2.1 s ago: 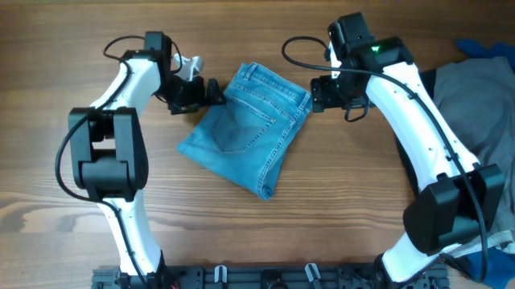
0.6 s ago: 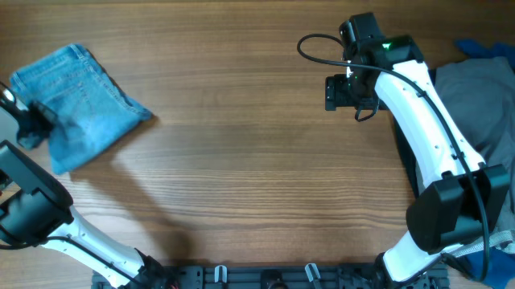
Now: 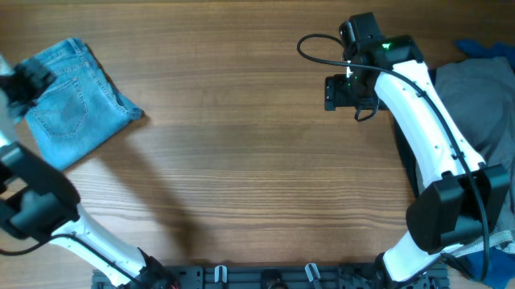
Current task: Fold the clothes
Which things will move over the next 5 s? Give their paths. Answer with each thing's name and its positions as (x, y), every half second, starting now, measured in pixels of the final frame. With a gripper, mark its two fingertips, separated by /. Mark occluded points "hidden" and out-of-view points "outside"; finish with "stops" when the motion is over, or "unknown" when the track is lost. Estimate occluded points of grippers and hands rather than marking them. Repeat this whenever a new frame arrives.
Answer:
folded blue jeans: (72, 103) (72, 103) (72, 103) (55, 108) (48, 111) stops
robot's left gripper: (33, 101)/(59, 73) (149, 67)/(181, 53) (142, 108)/(175, 94) (91, 139)/(121, 116) (99, 135)/(130, 113) (164, 127)/(200, 118) (163, 152)/(202, 146) (164, 155)/(204, 148) (153, 132)/(200, 134) (150, 139)/(198, 140) (150, 140)/(198, 141)
robot's right gripper: (332, 103)/(369, 103) (331, 103)/(371, 103) (332, 107)/(372, 106) (332, 108)/(372, 107) (325, 101)/(366, 101) (346, 83)/(382, 95) (365, 121)/(403, 135) (373, 123)/(414, 132) (377, 152)/(414, 165) (376, 149)/(410, 167) (387, 148)/(424, 162)

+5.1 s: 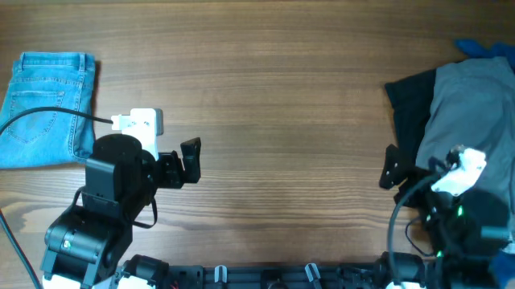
robot's left gripper: (150, 140)/(198, 141) (150, 140)/(198, 141) (150, 140)/(197, 141) (150, 140)/(197, 141) (150, 140)/(197, 141) (149, 140)/(196, 141) (121, 162)/(164, 152) (130, 156)/(169, 151) stops
robot's right gripper: (390, 146)/(430, 156) (369, 151)/(414, 141) (352, 155)/(394, 144) stops

